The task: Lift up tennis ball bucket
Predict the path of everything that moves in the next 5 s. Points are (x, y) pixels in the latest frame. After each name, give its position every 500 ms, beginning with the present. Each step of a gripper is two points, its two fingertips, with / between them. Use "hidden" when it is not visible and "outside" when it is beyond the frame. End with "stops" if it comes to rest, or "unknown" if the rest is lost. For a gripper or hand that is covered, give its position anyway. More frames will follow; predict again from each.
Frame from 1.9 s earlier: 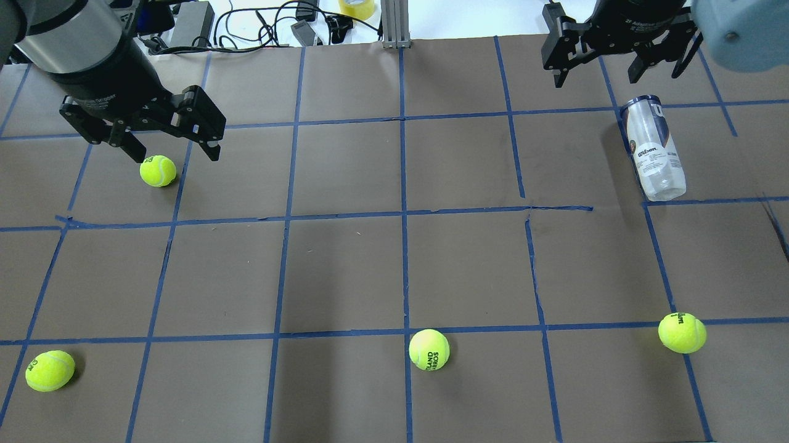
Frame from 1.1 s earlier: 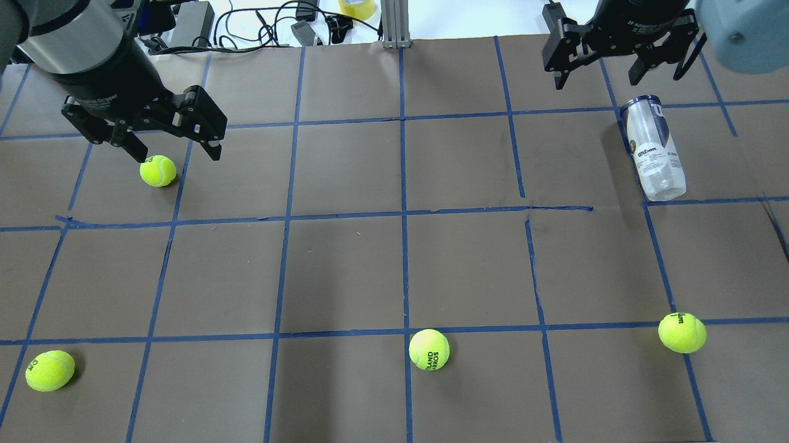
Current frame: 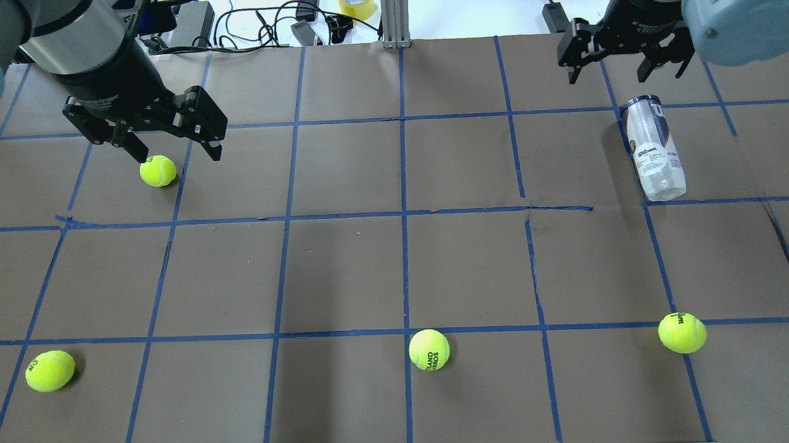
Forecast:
white and navy tennis ball can: (653, 148) (653, 148) (653, 148) (653, 148) (653, 147) (652, 146) (644, 139) (597, 123) (525, 111) (458, 110) (385, 123)
robot's left gripper: (149, 158)/(217, 155) (149, 158)/(217, 155) (149, 158)/(217, 155) (149, 158)/(216, 155) (149, 158)/(216, 155) (147, 158)/(214, 154) (137, 157)/(205, 152) (117, 156)/(184, 148) (114, 153)/(181, 144) (108, 151)/(175, 141) (103, 150)/(171, 140)
robot's right gripper: (575, 78)/(639, 77) (619, 95)/(674, 96) (636, 116)/(685, 113) (638, 142)/(683, 139) (630, 157)/(672, 154) (632, 157)/(670, 154) (627, 150)/(662, 147) (582, 137)/(618, 129) (505, 125)/(541, 114) (437, 125)/(472, 113) (371, 140)/(397, 115)

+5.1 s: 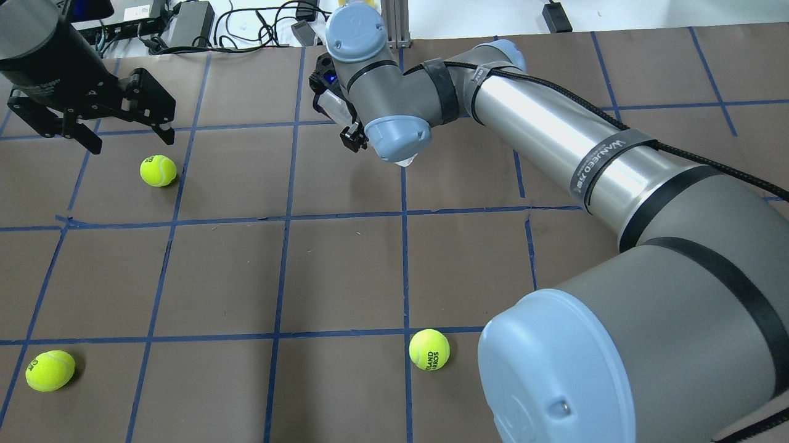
white and navy tennis ball can: (370, 126) (372, 133) (373, 140) stops
robot's left gripper: (103, 149)/(170, 140) (102, 147)/(169, 139) (103, 147)/(170, 139) (103, 143)/(170, 135) (135, 123)/(194, 115) (209, 102)/(253, 89) (263, 102)/(295, 87) (296, 114)/(323, 98) (315, 128)/(341, 113) (322, 127)/(346, 112) (332, 130)/(356, 113)
robot's right gripper: (367, 143)/(389, 115) (362, 153)/(367, 115) (352, 157)/(352, 123) (358, 146)/(359, 107) (403, 112)/(420, 68) (492, 89)/(536, 57) (565, 87)/(630, 73) (554, 87)/(622, 85) (548, 94)/(616, 93) stops

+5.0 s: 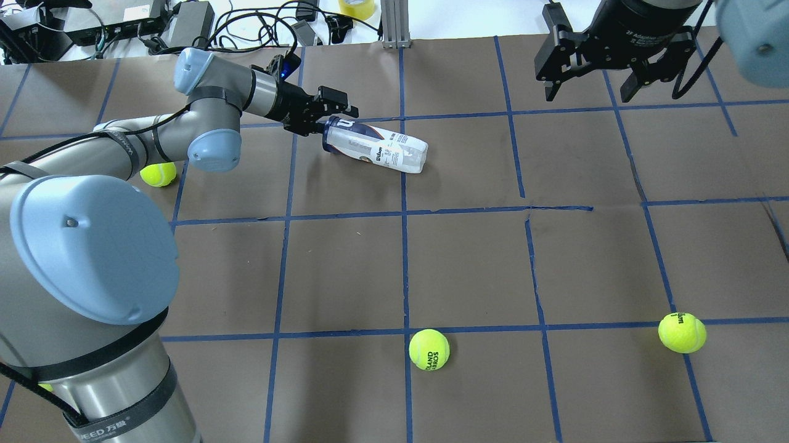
white and navy tennis ball can: (375, 145) (384, 146) (368, 126) (349, 103) (337, 93) (336, 102) (335, 110) (333, 113) (329, 107) (325, 101) (327, 108)
robot's left gripper: (332, 130)/(356, 113) (344, 135)/(362, 118) (351, 116)/(353, 113) (331, 76)/(331, 76) (313, 56)/(313, 56) (318, 66)/(318, 66) (337, 72)/(337, 72) (341, 84)/(341, 84) (337, 86)/(350, 88) (345, 83)/(345, 83) (349, 85)/(349, 85)

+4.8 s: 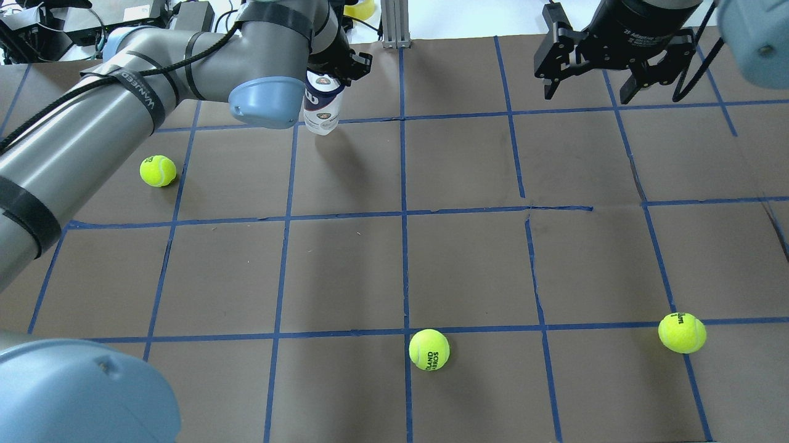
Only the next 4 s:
white and navy tennis ball can: (323, 97) (335, 127) (338, 133) stops
robot's left gripper: (345, 81)/(345, 81) (355, 100)/(355, 100) (359, 108)/(359, 108) (359, 111)/(361, 110) (340, 110)/(376, 106) (313, 104)/(363, 99) (238, 109)/(295, 105) (167, 134)/(232, 131) (141, 138)/(208, 133)

